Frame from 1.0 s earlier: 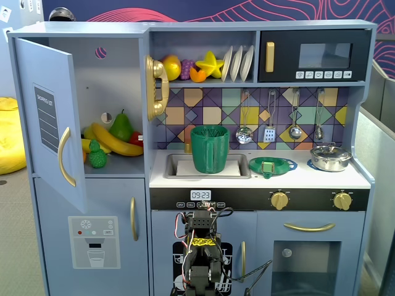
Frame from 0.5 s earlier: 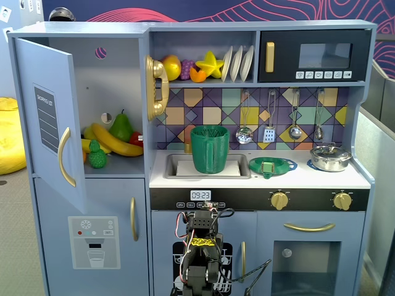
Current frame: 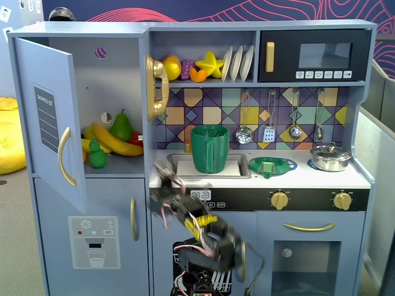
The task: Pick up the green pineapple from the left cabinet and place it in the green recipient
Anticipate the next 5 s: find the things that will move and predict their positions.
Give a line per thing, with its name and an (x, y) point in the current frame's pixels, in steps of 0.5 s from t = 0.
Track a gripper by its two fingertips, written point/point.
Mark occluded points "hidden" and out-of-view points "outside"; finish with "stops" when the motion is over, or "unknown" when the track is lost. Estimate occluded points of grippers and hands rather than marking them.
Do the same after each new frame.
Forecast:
green toy pineapple: (97, 155) (97, 155) (97, 155) (97, 155) (99, 154) (110, 146) (121, 139) (138, 134) hidden hidden hidden
gripper: (148, 192)/(149, 192) (115, 149)/(131, 143) (108, 148)/(127, 141) (106, 151)/(123, 145) (104, 144)/(121, 138) (97, 146)/(103, 145) (101, 133)/(106, 130) (170, 118)/(176, 117) (208, 102)/(213, 102) (212, 109)/(217, 108) (211, 109)/(224, 109)

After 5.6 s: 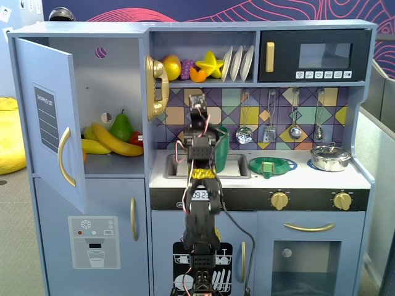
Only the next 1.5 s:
gripper: (202, 114)/(215, 113) (202, 180)/(213, 179) (206, 244)/(215, 244) (203, 259)/(209, 260)

